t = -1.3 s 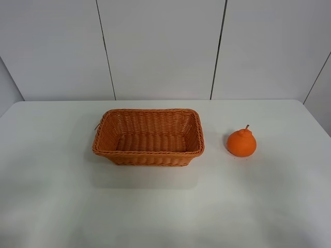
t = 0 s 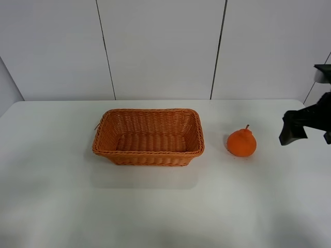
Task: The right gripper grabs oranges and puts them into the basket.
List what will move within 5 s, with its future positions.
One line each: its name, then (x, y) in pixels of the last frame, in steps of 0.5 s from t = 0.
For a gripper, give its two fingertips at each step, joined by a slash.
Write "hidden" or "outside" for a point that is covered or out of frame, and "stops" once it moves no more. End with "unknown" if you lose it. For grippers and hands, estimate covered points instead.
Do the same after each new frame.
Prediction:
orange with stem: (242, 143) (242, 143) (242, 143) (241, 143) (240, 143) (227, 136) (201, 122) (175, 108) (156, 115) (150, 133) (150, 135)
black right gripper: (282, 145)/(329, 144) (256, 128)/(293, 128) (243, 124)/(276, 121) (238, 131)/(266, 126) (234, 141)/(257, 135) (219, 138)/(239, 131) (195, 123)/(212, 117) (170, 108)/(185, 102) (149, 117)/(165, 109) (137, 120)/(162, 109) (155, 97)/(184, 86)

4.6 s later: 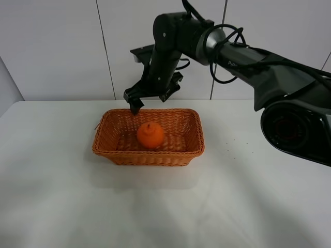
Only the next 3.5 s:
black right gripper: (135, 114)/(163, 101) (165, 91)/(194, 80) (232, 80)/(262, 76) (247, 86)/(279, 84) (272, 120)/(307, 118) (311, 193)/(330, 193) outside outside

